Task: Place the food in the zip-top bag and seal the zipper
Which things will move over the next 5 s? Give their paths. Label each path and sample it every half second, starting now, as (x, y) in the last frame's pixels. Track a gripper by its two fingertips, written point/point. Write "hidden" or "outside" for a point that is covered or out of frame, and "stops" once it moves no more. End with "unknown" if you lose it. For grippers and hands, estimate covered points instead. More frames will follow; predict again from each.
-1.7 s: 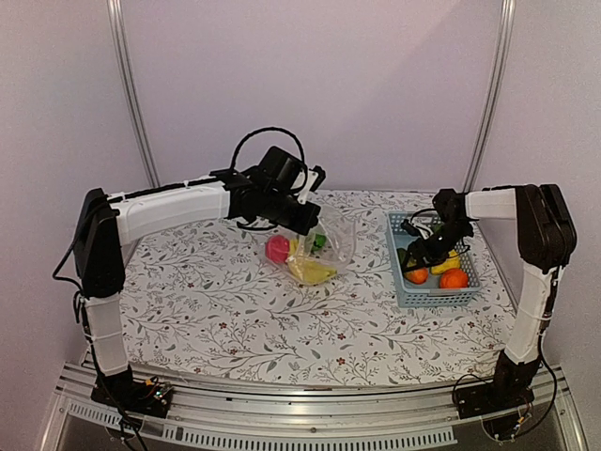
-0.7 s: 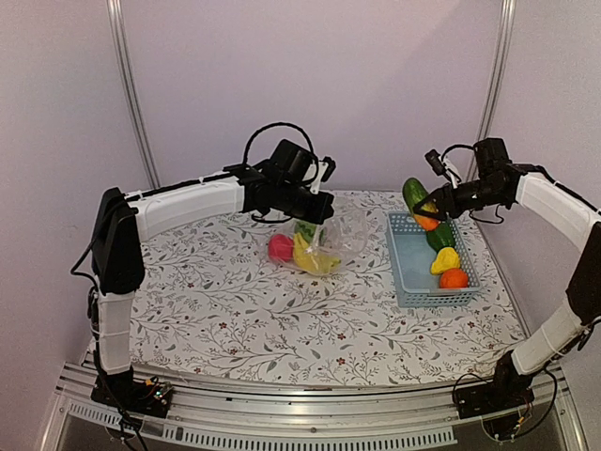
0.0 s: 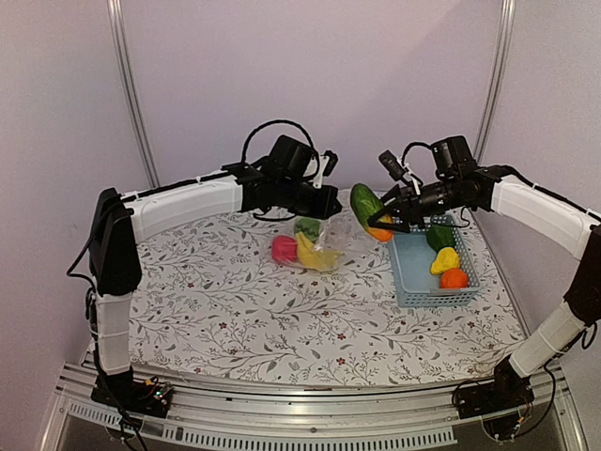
clear zip-top bag: (324, 239) (339, 236) (340, 230) (327, 221) (310, 232) (311, 243) (312, 243) (313, 242) (315, 241) stops
green and orange mango: (371, 212) (367, 191) (351, 209) (327, 233) (305, 239) (301, 247) (301, 246) (301, 245) (303, 244) stops
round orange: (454, 279) (454, 279) (454, 279) (454, 279) (454, 279) (454, 279) (454, 279) (454, 279) (449, 272) (434, 246) (407, 224)
red apple: (285, 249) (308, 258) (312, 261) (302, 259) (282, 258) (278, 260) (278, 260) stops
yellow bananas: (315, 255) (337, 256) (339, 256) (328, 254) (308, 259) stops
small green vegetable: (308, 228) (336, 236) hidden hidden (316, 236) stops
robot's left gripper: (341, 210)/(341, 210) (342, 193)/(342, 193) (339, 192)/(339, 192) (310, 185)/(310, 185) (305, 195)/(305, 195) (314, 211)/(314, 211) (317, 208)/(317, 208) (319, 208)/(319, 208) (319, 211)/(319, 211) (320, 210)/(320, 210) (325, 204)/(325, 204)
robot's right gripper: (369, 223)/(370, 213) (366, 199)/(367, 186) (357, 202)/(363, 185) (403, 183)/(412, 168) (436, 229)/(449, 222) (441, 263)/(455, 256) (447, 273)/(462, 265) (443, 285)/(457, 273) (443, 285)/(455, 274) (428, 259)/(439, 251) (414, 204)/(420, 198)

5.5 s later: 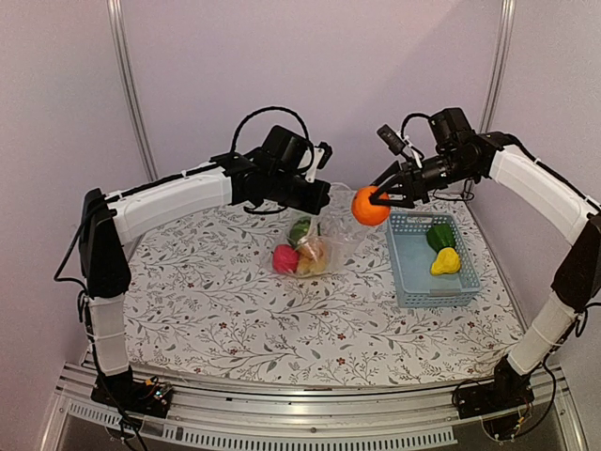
round orange: (371, 206) (343, 230) (328, 250) (320, 246) (321, 245) (322, 249) (323, 252) stops
robot's left gripper: (328, 202)/(328, 202) (326, 204)/(326, 204) (325, 202)/(325, 202) (301, 186)/(301, 186) (316, 198)/(316, 198) (318, 202)/(318, 202) (317, 206)/(317, 206) stops
robot's right gripper: (372, 200)/(372, 191) (349, 199)/(353, 191) (360, 194)/(364, 181) (414, 194)/(427, 183) (437, 222)/(459, 212) (443, 237)/(464, 226) (446, 258)/(465, 247) (444, 264)/(464, 251) (440, 272)/(461, 258) (429, 260)/(448, 250) (429, 258)/(449, 253)

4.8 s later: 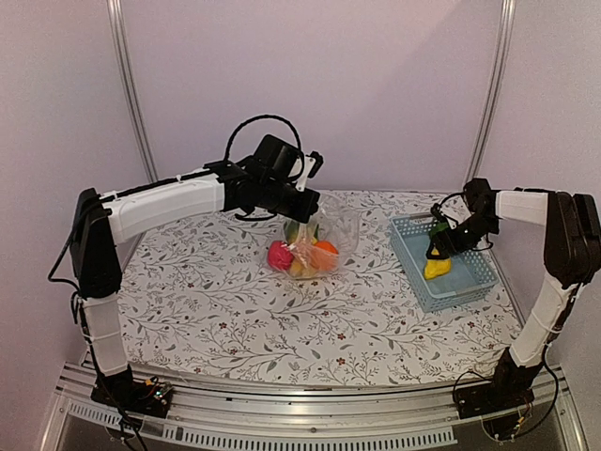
clear zip-top bag: (315, 238) (315, 238) (315, 237) (318, 236) (335, 233) (337, 235) (338, 235) (312, 224) (303, 232) (307, 235) (310, 237)
green and orange mango: (299, 237) (299, 237) (299, 237) (299, 237) (312, 242) (313, 242) (319, 245) (307, 238) (287, 239) stops
round orange: (323, 255) (323, 255) (323, 254) (324, 251) (340, 247) (341, 249) (346, 248) (329, 238) (308, 241) (312, 241) (314, 241)
yellow pear: (437, 265) (438, 267) (435, 259) (427, 207) (391, 179) (373, 187) (355, 230) (320, 250) (302, 260) (310, 261) (313, 262)
red apple: (281, 255) (281, 255) (281, 255) (282, 255) (298, 262) (298, 263) (302, 265) (291, 262) (271, 254) stops
yellow bananas: (303, 263) (303, 263) (303, 263) (304, 262) (321, 264) (322, 265) (324, 268) (307, 261) (289, 262) (293, 264) (295, 264)
small green vegetable: (312, 230) (312, 230) (312, 230) (314, 229) (328, 230) (329, 231) (335, 236) (336, 240) (307, 232) stops
robot's left gripper: (316, 209)/(316, 209) (316, 210)/(316, 210) (316, 210)/(316, 210) (319, 205)/(319, 205) (337, 199)/(337, 199) (340, 202)/(340, 202) (341, 196)/(341, 196) (303, 180)/(303, 180) (303, 196)/(303, 196) (311, 198)/(311, 198) (316, 201)/(316, 201)
robot's right gripper: (429, 256)/(449, 249) (428, 265)/(448, 261) (428, 264)/(443, 262) (420, 214)/(431, 207) (382, 189)/(385, 173) (365, 197)/(369, 180) (352, 205)/(362, 176) (393, 172)/(410, 149) (434, 207)/(454, 200) (432, 224)/(450, 218) (424, 230)/(440, 224)

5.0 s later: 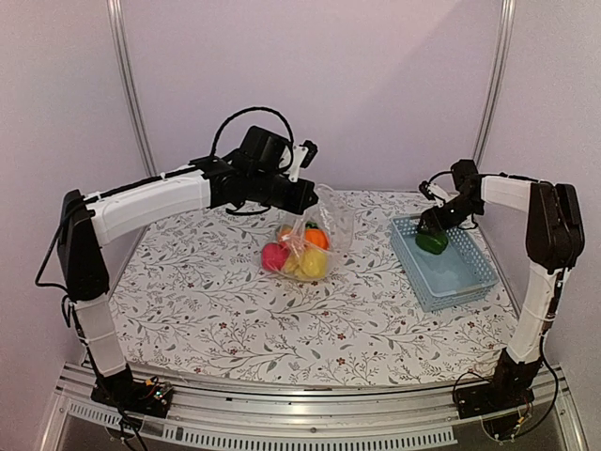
clear zip-top bag: (310, 237) (311, 237) (312, 238) (313, 238) (313, 238) (314, 240) (323, 239) (341, 236) (349, 239) (347, 237) (341, 239)
green and orange mango: (288, 235) (288, 235) (288, 235) (288, 235) (288, 235) (289, 236) (299, 237) (317, 241) (329, 248) (329, 253) (330, 246)
round orange: (315, 241) (315, 241) (315, 242) (316, 242) (316, 243) (316, 244) (326, 243) (346, 242) (358, 249) (361, 255) (355, 258)
yellow pear: (313, 262) (313, 263) (313, 264) (314, 265) (314, 265) (315, 267) (327, 263) (347, 261) (356, 267) (354, 272) (340, 272)
green bell pepper: (432, 241) (424, 243) (423, 244) (423, 244) (424, 239) (430, 216) (400, 209) (381, 203) (368, 208) (333, 252) (334, 244)
red apple: (275, 256) (275, 256) (275, 256) (275, 256) (275, 257) (275, 257) (285, 259) (304, 263) (315, 269) (317, 272) (317, 262)
yellow bananas: (295, 264) (295, 264) (295, 264) (296, 265) (296, 265) (297, 266) (307, 264) (327, 266) (337, 272) (334, 278) (326, 272)
small green vegetable: (311, 230) (311, 230) (311, 230) (311, 230) (311, 230) (310, 231) (314, 232) (335, 237) (349, 241) (349, 246) (364, 262)
robot's left gripper: (316, 201)/(316, 201) (318, 202)/(318, 202) (319, 204)/(319, 204) (320, 204)/(320, 204) (320, 204)/(320, 204) (324, 208)/(324, 208) (334, 201)/(334, 201) (346, 195)/(346, 195) (352, 194)/(352, 194) (346, 190)/(346, 190) (345, 190)/(345, 190)
robot's right gripper: (419, 231)/(435, 225) (418, 226)/(435, 220) (416, 238)/(434, 229) (416, 239)/(431, 231) (418, 240)/(431, 234) (424, 212)/(435, 206) (393, 211)/(397, 200) (383, 201)/(383, 189) (373, 200)/(375, 183) (383, 223)/(383, 197) (374, 253)/(371, 219)

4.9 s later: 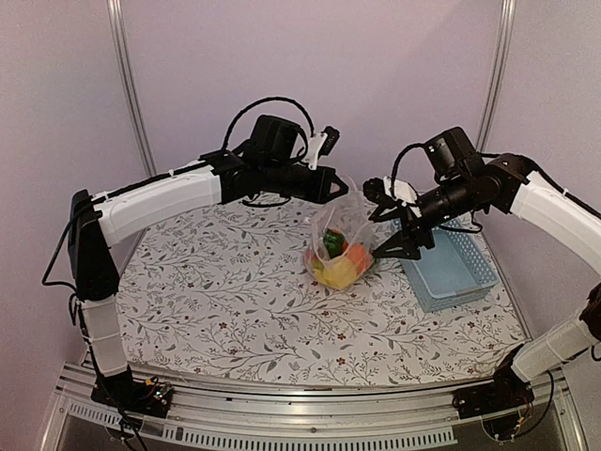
clear zip-top bag: (341, 239) (341, 240) (341, 240) (340, 240) (337, 239) (336, 255) (336, 255) (338, 250) (338, 250) (336, 250) (329, 250)
round orange: (355, 258) (355, 258) (354, 257) (352, 258) (350, 257) (352, 269) (353, 269) (352, 266) (351, 265) (349, 266) (342, 265)
green bell pepper: (334, 244) (334, 244) (334, 245) hidden (321, 246) (320, 259) (321, 261) (321, 254) (319, 253) (317, 253) (310, 252)
red apple: (317, 262) (317, 261) (316, 260) (315, 261) (310, 268) (307, 284) (308, 286) (306, 283) (302, 285) (300, 286) (296, 293)
yellow bananas: (326, 272) (326, 271) (326, 271) (324, 272) (317, 271) (317, 286) stops
small green vegetable: (364, 262) (364, 262) hidden (369, 257) (365, 267) (366, 280) (366, 281) (364, 281) (360, 282) (357, 283) (347, 285)
robot's left gripper: (346, 190)/(346, 190) (343, 192)/(343, 192) (340, 192)/(340, 192) (335, 193)/(335, 193) (286, 184)/(307, 188) (285, 227)/(296, 241) (305, 228)/(308, 235) (308, 221)/(308, 221) (314, 217)/(314, 217) (313, 212)/(314, 215) (308, 210)/(308, 210)
robot's right gripper: (374, 254)/(371, 221) (371, 238)/(369, 201) (338, 268)/(335, 236) (324, 269)/(324, 253) (332, 244)/(332, 244) (347, 248)/(347, 248) (350, 244)/(350, 243) (343, 229)/(343, 219) (327, 221)/(328, 215) (324, 217)/(324, 216) (325, 208)/(326, 206)

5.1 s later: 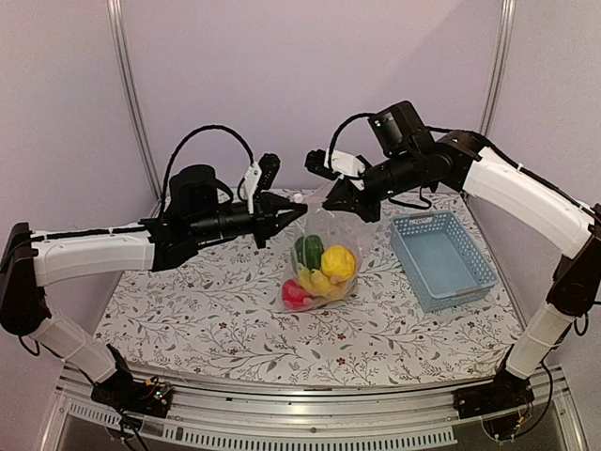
yellow pear: (338, 262) (334, 263) (330, 264) (327, 264) (321, 265) (324, 264) (322, 269) (322, 270) (322, 270) (325, 269) (332, 268)
robot's left gripper: (307, 209)/(307, 209) (304, 209)/(304, 209) (299, 208)/(299, 208) (297, 206)/(297, 206) (292, 207)/(292, 207) (293, 208)/(293, 208) (297, 213)/(297, 213) (299, 216)/(299, 216) (299, 214)/(299, 214) (299, 215)/(299, 215) (319, 210)/(319, 210)
robot's right gripper: (327, 206)/(327, 204) (335, 206)/(338, 186) (392, 203)/(398, 186) (389, 223)/(392, 205) (380, 217)/(380, 215) (397, 198)/(397, 198) (456, 240)/(481, 213) (448, 232)/(465, 208) (442, 233)/(457, 206) (451, 236)/(465, 204) (404, 203)/(405, 171)

